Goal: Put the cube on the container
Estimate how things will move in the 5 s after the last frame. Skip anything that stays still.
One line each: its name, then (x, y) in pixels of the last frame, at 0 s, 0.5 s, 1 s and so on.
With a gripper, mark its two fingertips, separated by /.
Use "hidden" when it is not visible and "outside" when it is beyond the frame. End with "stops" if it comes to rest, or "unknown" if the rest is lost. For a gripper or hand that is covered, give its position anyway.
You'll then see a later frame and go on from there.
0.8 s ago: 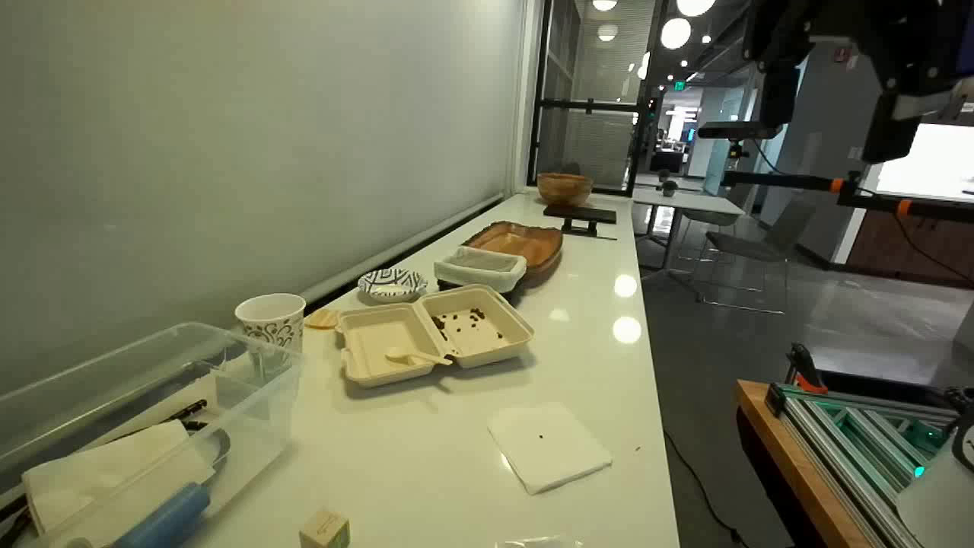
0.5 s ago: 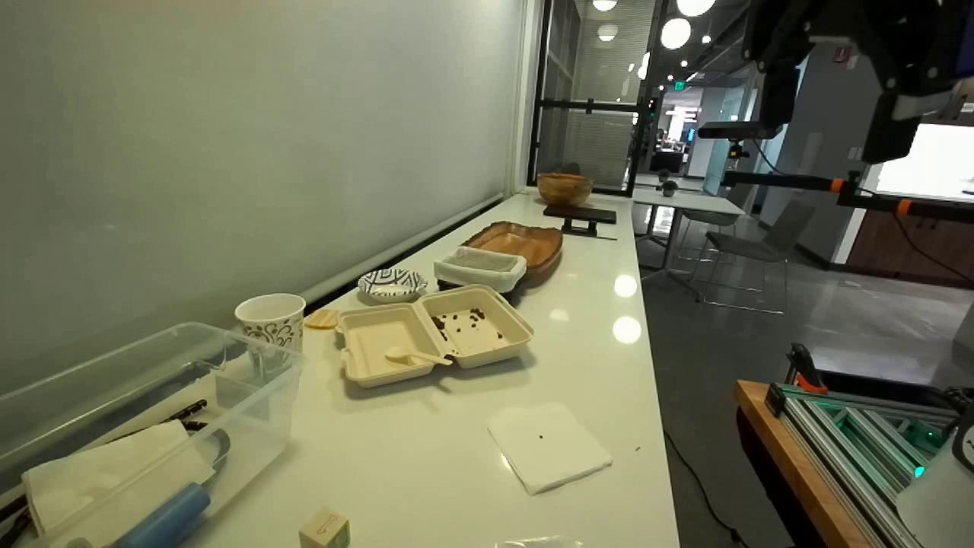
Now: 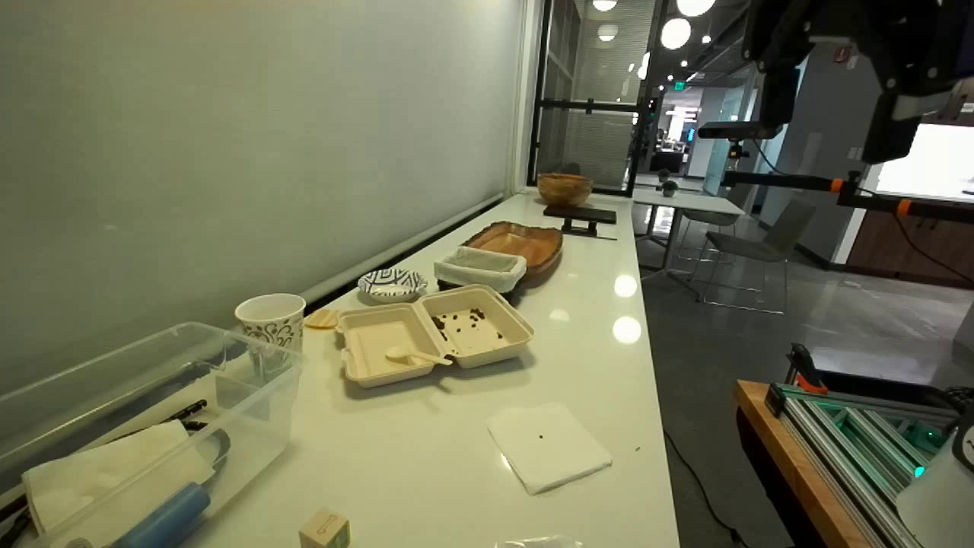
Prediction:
gripper: (770, 125)/(868, 158) (776, 141)/(853, 183) (688, 260)/(676, 336) (490, 339)/(401, 394) (469, 327)/(386, 384) (400, 370)/(329, 430) (382, 445)/(321, 519) (367, 450)/(303, 515) (355, 487)/(316, 528) (363, 484)/(312, 540) (360, 488)/(311, 543)

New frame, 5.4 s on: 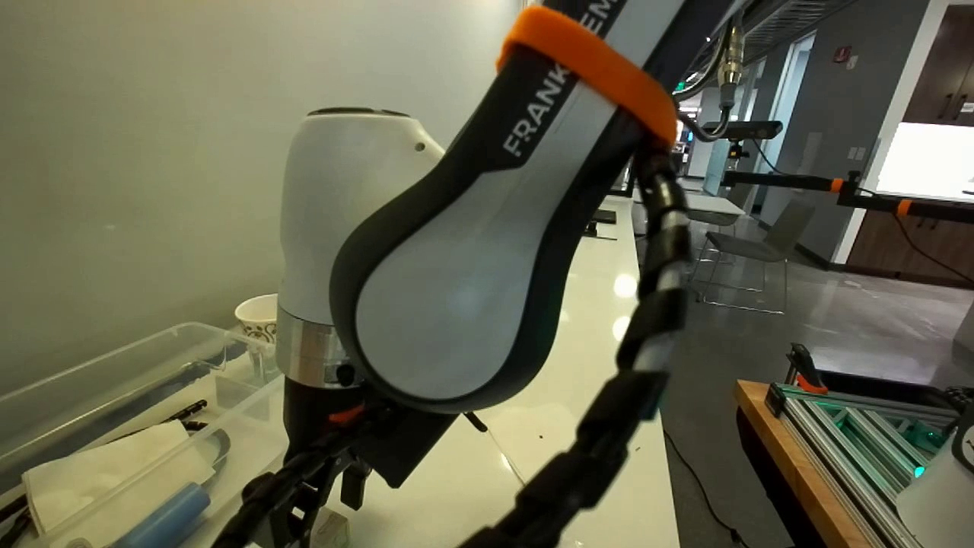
small wooden cube: (324, 533) (309, 461) (293, 390) (285, 339) (291, 330) (295, 330) (298, 330) (298, 336) (298, 342) stops
gripper: (350, 501)/outside (330, 513)/(304, 541) (289, 436)/(252, 457) (302, 317)/(264, 324) (308, 315)/(272, 322) (309, 311)/(277, 315) (310, 320)/(281, 323) (305, 332)/(275, 337) (312, 335)/(282, 340) (312, 336)/(283, 341) (318, 336)/(271, 344)

